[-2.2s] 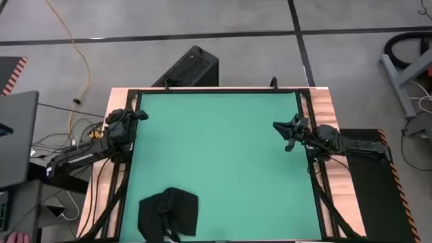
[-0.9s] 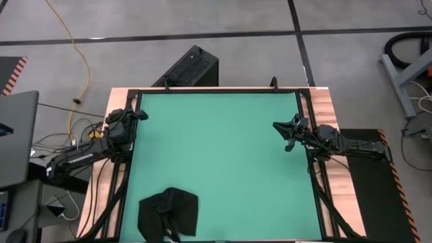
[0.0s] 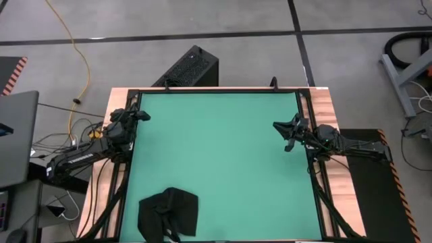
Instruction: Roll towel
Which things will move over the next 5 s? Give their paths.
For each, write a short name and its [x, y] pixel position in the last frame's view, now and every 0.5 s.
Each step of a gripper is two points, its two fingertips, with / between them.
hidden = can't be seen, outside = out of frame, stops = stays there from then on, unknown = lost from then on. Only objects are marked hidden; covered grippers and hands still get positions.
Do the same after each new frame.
black towel: [168, 215] [168, 215] [168, 215] [168, 215] [168, 215] [168, 215] [168, 215] [168, 215] [170, 214] [179, 213] [188, 211]
robot's left gripper: [136, 102]/[136, 102] [147, 103]/[147, 103] [160, 143]/[159, 145] [173, 134]/[173, 141] [183, 187]/[180, 194] [186, 215]/[184, 223] [193, 232]/[191, 240] [190, 230]/[190, 238] [183, 229]/[182, 236] [184, 219]/[184, 220] [211, 198]/[211, 198]
robot's right gripper: [272, 125]/[273, 122] [272, 125]/[273, 122] [271, 127]/[272, 124] [271, 127]/[272, 123] [271, 128]/[272, 123] [271, 128]/[272, 123] [270, 131]/[271, 126] [269, 134]/[270, 128] [269, 134]/[270, 128] [269, 134]/[270, 128] [269, 139]/[269, 133]

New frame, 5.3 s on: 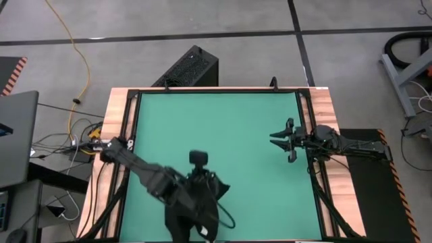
black towel: [194, 211] [231, 179] [240, 161] [232, 147] [232, 141] stops
robot's left gripper: [216, 174]/[216, 174] [251, 148]/[251, 148] [248, 134]/[248, 134] [244, 107]/[244, 107] [236, 95]/[236, 95] [234, 93]/[234, 93] [234, 96]/[234, 96] [236, 99]/[236, 99] [234, 101]/[234, 101] [214, 101]/[214, 101] [202, 109]/[202, 109]
robot's right gripper: [269, 141]/[269, 135] [273, 141]/[272, 134] [272, 154]/[271, 147] [264, 158]/[263, 151] [252, 166]/[252, 160] [232, 179]/[231, 173] [219, 168]/[219, 161] [222, 160]/[223, 154] [224, 157]/[224, 157] [244, 142]/[244, 142] [272, 115]/[272, 115]

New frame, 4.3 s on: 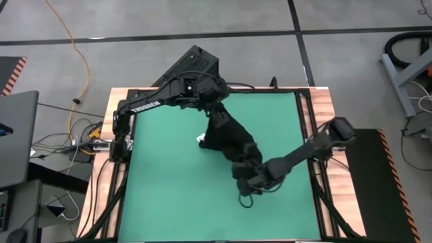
black towel: [229, 140] [231, 139] [233, 138] [231, 147] [230, 147] [231, 143] [232, 141] [237, 139] [239, 138] [239, 138] [231, 143]
robot's left gripper: [223, 103]/[223, 103] [209, 103]/[209, 103] [194, 118]/[194, 118] [191, 142]/[191, 142] [177, 119]/[177, 119] [182, 116]/[182, 116] [185, 114]/[185, 114] [185, 109]/[187, 111] [200, 136]/[201, 139] [210, 156]/[210, 156] [202, 165]/[202, 165]
robot's right gripper: [233, 151]/[233, 151] [264, 122]/[264, 122] [280, 115]/[280, 115] [278, 134]/[278, 134] [283, 108]/[283, 108] [277, 108]/[277, 108] [274, 108]/[275, 108] [277, 104]/[278, 103] [278, 102]/[280, 100] [262, 106]/[266, 100] [266, 111]/[269, 105]

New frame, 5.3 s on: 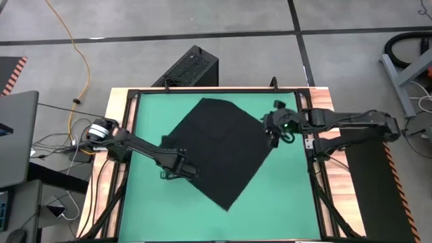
robot's left gripper: [170, 154]/[170, 154] [191, 154]/[192, 155] [195, 158]/[197, 164] [199, 162]/[201, 168] [199, 167]/[200, 172] [197, 169]/[199, 175] [194, 168]/[196, 174] [191, 168]/[193, 174] [183, 165]/[184, 168] [182, 161]/[182, 161] [196, 169]/[196, 169]
robot's right gripper: [258, 125]/[260, 118] [239, 135]/[237, 128] [237, 124]/[235, 114] [235, 123]/[231, 114] [239, 123]/[235, 115] [242, 122]/[238, 115] [243, 123]/[239, 116] [242, 120]/[241, 116] [242, 121]/[242, 120] [242, 125]/[242, 125] [243, 137]/[243, 137]

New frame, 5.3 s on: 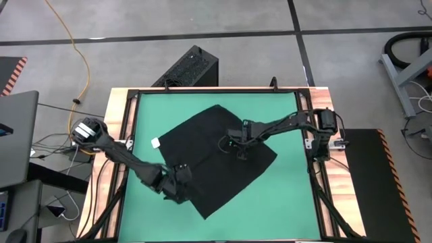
black towel: [215, 158] [215, 158] [214, 158] [210, 160] [208, 161] [207, 161] [207, 161] [206, 158] [206, 150] [210, 132] [215, 120]
robot's left gripper: [190, 176]/[191, 179] [180, 173]/[183, 180] [177, 175]/[178, 175] [170, 177]/[170, 177] [164, 174]/[164, 174] [164, 173]/[164, 173] [164, 173]/[164, 173] [165, 172]/[165, 172] [171, 160]/[171, 160] [167, 134]/[167, 134] [161, 116]/[161, 116]
robot's right gripper: [241, 144]/[241, 144] [240, 145]/[240, 144] [240, 143]/[240, 142] [242, 137]/[241, 132] [242, 138]/[240, 133] [244, 139]/[241, 134] [244, 136]/[242, 132] [244, 132]/[244, 132] [242, 120]/[242, 120] [251, 103]/[251, 103] [261, 91]/[261, 91]

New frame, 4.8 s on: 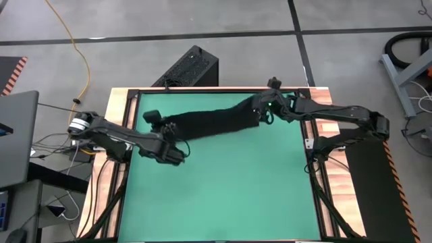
black towel: [213, 122] [217, 117] [228, 148] [229, 154] [232, 165] [231, 162] [226, 149] [221, 142] stops
robot's left gripper: [164, 116]/[164, 116] [170, 124]/[170, 124] [186, 149]/[186, 149] [192, 151]/[192, 151] [194, 173]/[194, 173] [184, 150]/[184, 150] [180, 137]/[180, 137] [177, 130]/[179, 132] [189, 141]/[189, 147] [182, 141]/[183, 145] [174, 146]/[174, 146]
robot's right gripper: [257, 94]/[257, 94] [261, 95]/[261, 95] [260, 124]/[260, 124] [263, 125]/[263, 125] [266, 143]/[266, 143] [261, 129]/[261, 129] [260, 115]/[261, 115] [257, 114]/[260, 109] [242, 132]/[243, 124] [210, 156]/[210, 149] [182, 166]/[182, 165]

